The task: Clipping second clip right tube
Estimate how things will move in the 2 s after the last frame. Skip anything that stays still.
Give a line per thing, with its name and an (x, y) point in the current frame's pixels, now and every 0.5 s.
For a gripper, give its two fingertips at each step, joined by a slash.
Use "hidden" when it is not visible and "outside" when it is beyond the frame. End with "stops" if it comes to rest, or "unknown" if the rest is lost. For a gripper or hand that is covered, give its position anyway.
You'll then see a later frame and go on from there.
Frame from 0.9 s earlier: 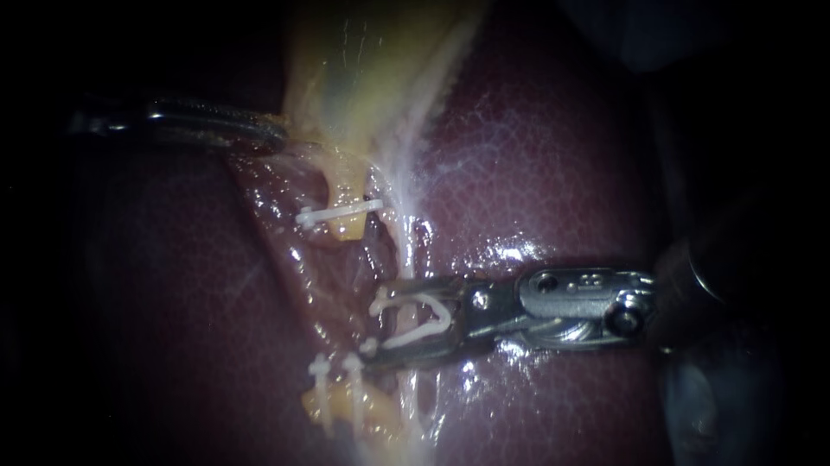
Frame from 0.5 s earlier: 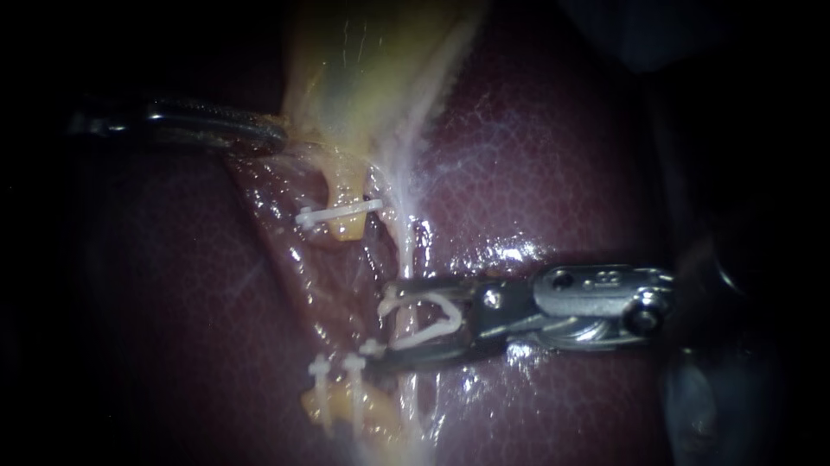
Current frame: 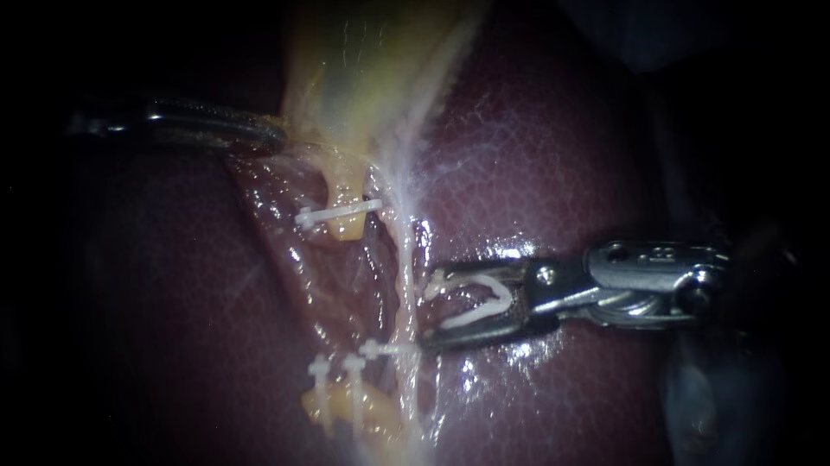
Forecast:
white surgical clip: (468, 302) (438, 311) (413, 320) (399, 326) (393, 332)
right gripper: (433, 273)/(421, 343) (403, 288)/(392, 348) (374, 301)/(368, 353) (354, 314)/(353, 356) (344, 330)/(345, 356)

